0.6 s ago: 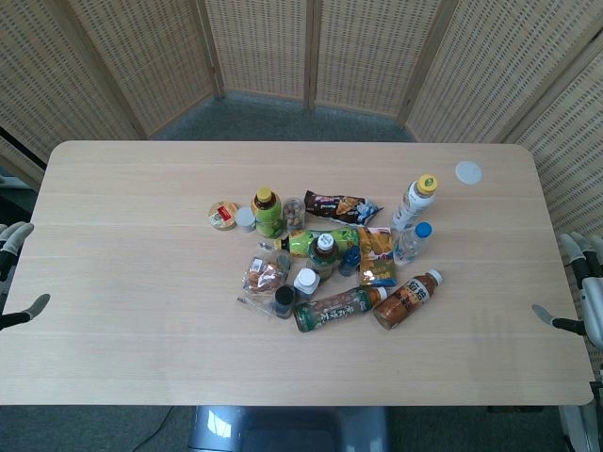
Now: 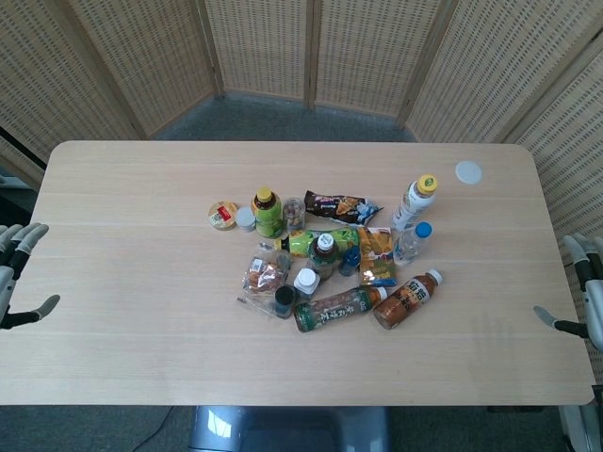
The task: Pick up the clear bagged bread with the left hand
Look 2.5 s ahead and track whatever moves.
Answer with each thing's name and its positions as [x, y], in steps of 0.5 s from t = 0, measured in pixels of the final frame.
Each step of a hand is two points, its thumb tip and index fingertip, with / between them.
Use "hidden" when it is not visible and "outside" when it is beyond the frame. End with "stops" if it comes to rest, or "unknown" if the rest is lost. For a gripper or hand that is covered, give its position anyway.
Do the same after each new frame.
clear bagged bread: [265, 278] [265, 278] [265, 278] [265, 278] [260, 282] [224, 255]
left hand: [58, 297]/[47, 227] [128, 305]/[145, 244] [214, 301]/[239, 251] [247, 305]/[275, 260] [257, 299]/[274, 269] [220, 277]/[235, 239]
right hand: [535, 307]/[565, 237] [545, 309]/[579, 238] [563, 315]/[601, 244] [575, 317]/[601, 248] [582, 320]/[601, 250] [573, 319]/[601, 249]

